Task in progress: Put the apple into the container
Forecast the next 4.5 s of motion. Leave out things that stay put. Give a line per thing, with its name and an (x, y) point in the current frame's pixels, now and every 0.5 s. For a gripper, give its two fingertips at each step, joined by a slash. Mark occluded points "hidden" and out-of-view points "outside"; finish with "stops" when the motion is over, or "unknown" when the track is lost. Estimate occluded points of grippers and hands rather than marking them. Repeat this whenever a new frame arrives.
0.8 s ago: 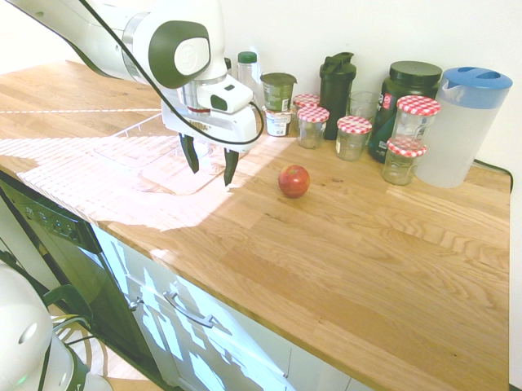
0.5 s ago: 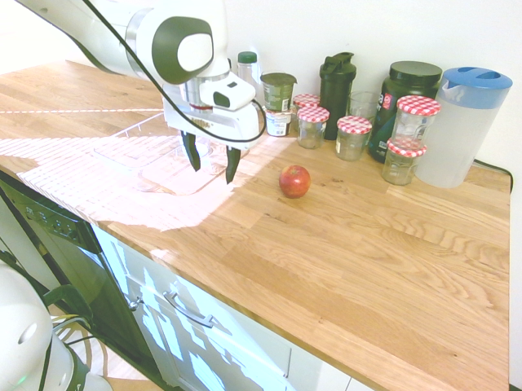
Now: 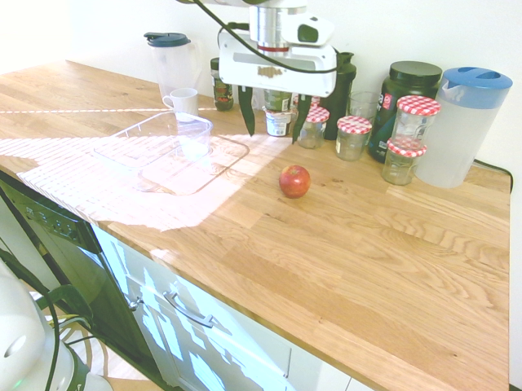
red apple: (294, 181) (294, 181) (294, 181) (290, 181) (287, 179) (262, 167) (211, 149) (160, 131) (152, 136) (146, 149)
robot gripper: (251, 136)/(293, 144) (261, 156)/(302, 162) (270, 175)/(310, 179) (268, 185)/(307, 189) (268, 187)/(302, 190) (246, 174)/(278, 178) (196, 155)/(227, 161) (146, 136)/(177, 143) (139, 140)/(167, 147) (141, 131)/(170, 138)

